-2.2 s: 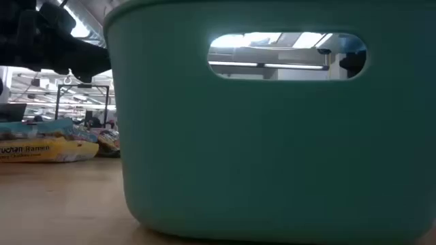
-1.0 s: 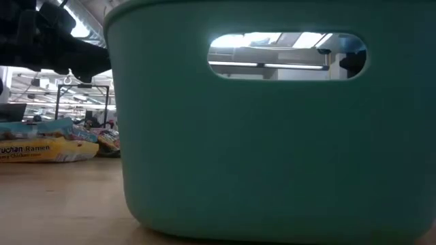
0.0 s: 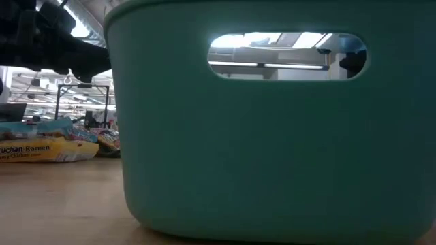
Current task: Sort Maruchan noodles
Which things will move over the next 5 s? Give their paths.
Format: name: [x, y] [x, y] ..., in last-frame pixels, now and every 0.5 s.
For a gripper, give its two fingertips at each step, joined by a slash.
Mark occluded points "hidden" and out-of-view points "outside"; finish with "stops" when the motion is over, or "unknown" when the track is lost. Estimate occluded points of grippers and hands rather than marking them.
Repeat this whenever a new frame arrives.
left gripper: [153, 65]/[146, 65] [153, 61]/[146, 61] [156, 44]/[149, 47] [159, 45]/[152, 48] [164, 57]/[155, 61] [172, 73]/[162, 76] [183, 92]/[172, 94] [189, 108]/[175, 108] [194, 119]/[181, 119] [204, 122]/[190, 122] [212, 120]/[199, 120]
right gripper: [339, 63]/[345, 59] [339, 63]/[345, 59] [335, 59]/[340, 55] [323, 64]/[329, 61] [306, 75]/[314, 73] [292, 93]/[303, 90] [285, 116]/[300, 112] [282, 130]/[300, 127] [278, 138]/[296, 134] [272, 140]/[286, 136] [267, 134]/[277, 131]

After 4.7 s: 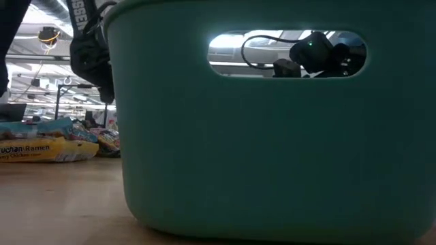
pink and black Fire Noodle packet: hidden hidden hidden [264, 85] [263, 74] [260, 67] [251, 61] [240, 52] [235, 49] [234, 56] [232, 67]
left gripper: [208, 122]/[194, 122] [215, 119]/[202, 119] [225, 109]/[212, 110] [239, 79]/[227, 89] [242, 60]/[235, 80] [242, 58]/[237, 78] [237, 58]/[238, 69] [238, 52]/[238, 61] [238, 50]/[237, 55] [236, 58]/[234, 59] [230, 73]/[228, 71]
right gripper: [269, 140]/[281, 136] [266, 130]/[274, 127] [264, 113]/[268, 112] [262, 79]/[266, 78] [262, 69]/[266, 67] [261, 61]/[265, 60] [252, 53]/[256, 52] [239, 43]/[244, 43] [234, 39]/[241, 40] [245, 36]/[253, 54] [261, 39]/[258, 59]

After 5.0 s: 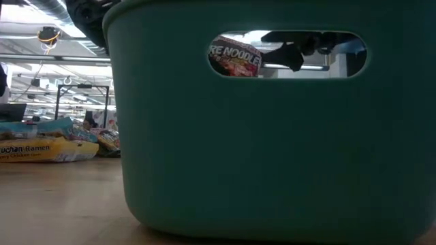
green plastic basket: [279, 118] [279, 118] [279, 118] [279, 118] [279, 118] [279, 118] [279, 118] [279, 118] [277, 118] [265, 118] [254, 118]
pink and black Fire Noodle packet: [232, 67] [233, 68] [232, 69] [231, 71] [235, 67] [240, 71] hidden hidden hidden hidden hidden
left gripper: [230, 73]/[228, 71] [226, 76]/[225, 73] [224, 77]/[223, 75] [223, 78]/[222, 75] [221, 79]/[223, 73] [217, 85]/[227, 76] [213, 90]/[228, 81] [210, 93]/[226, 85] [207, 96]/[224, 89] [205, 97]/[220, 92] [202, 98]/[216, 94]
right gripper: [261, 39]/[258, 59] [239, 39]/[244, 58] [224, 52]/[237, 63] [217, 67]/[231, 69] [223, 67]/[225, 59] [233, 71]/[229, 59] [234, 85]/[233, 77] [232, 104]/[234, 98] [230, 120]/[235, 117] [229, 125]/[237, 122] [229, 131]/[238, 127]

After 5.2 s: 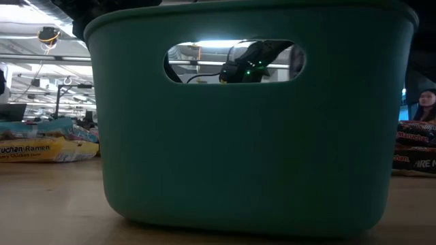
orange and black Fire Noodle packet: [420, 134] [420, 134] [420, 134] [420, 134] [420, 134] [420, 134] [420, 134] [418, 136] [413, 142] [408, 147] [407, 149]
black Fire Noodle packet: [418, 161] [418, 161] [418, 161] [418, 161] [418, 161] [418, 161] [418, 161] [417, 162] [413, 163] [409, 165] [407, 165]
left gripper: [201, 99]/[215, 95] [201, 99]/[213, 95] [201, 99]/[213, 95] [201, 99]/[213, 95] [206, 71]/[206, 60] [264, 69]/[273, 53] [321, 81]/[324, 65] [365, 97]/[359, 81] [391, 117]/[371, 104] [417, 138]/[383, 127] [425, 146]/[391, 136]
right gripper: [228, 133]/[238, 129] [232, 126]/[252, 124] [251, 99]/[268, 97] [300, 78]/[320, 75] [361, 65]/[378, 61] [395, 61]/[405, 58] [399, 59]/[408, 56] stops

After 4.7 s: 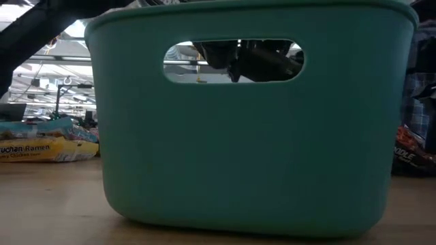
orange and black Fire Noodle packet: [406, 149] [408, 149] [409, 149] [415, 145] [420, 134] [423, 118] [424, 111] [425, 93] [425, 85] [422, 78] [393, 61]
left gripper: [428, 146]/[388, 136] [423, 146]/[393, 136] [418, 145]/[398, 136] [425, 137]/[411, 129] [435, 119]/[424, 113] [435, 98]/[426, 93] [435, 92]/[426, 87] [435, 75]/[426, 71] [435, 67]/[425, 63] [429, 59]/[419, 55] [392, 44]/[384, 42]

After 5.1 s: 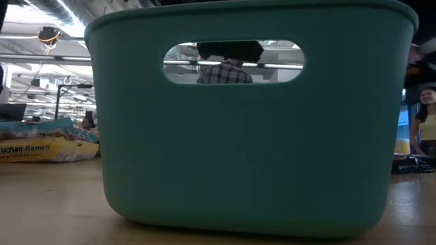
orange and black Fire Noodle packet: [387, 58] [307, 52] [293, 61] [285, 64] [284, 64] [292, 60] [301, 55] [300, 53] [285, 55] [270, 57] [250, 73]
left gripper: [385, 41]/[377, 39] [307, 37]/[299, 35] [295, 45]/[287, 43] [291, 49]/[283, 46] [295, 51]/[285, 46] [297, 45]/[287, 41] [299, 37]/[289, 35] [286, 37]/[277, 33] [252, 48]/[245, 40] [217, 59]/[214, 48] [193, 69]/[196, 59]
right gripper: [395, 58]/[405, 54] [364, 58]/[375, 54] [339, 61]/[349, 54] [317, 64]/[328, 56] [304, 65]/[313, 57] [303, 61]/[310, 55] [305, 57]/[311, 53] [300, 56]/[305, 52] [284, 59]/[288, 55] [268, 62]/[272, 57] [250, 76]/[254, 72]

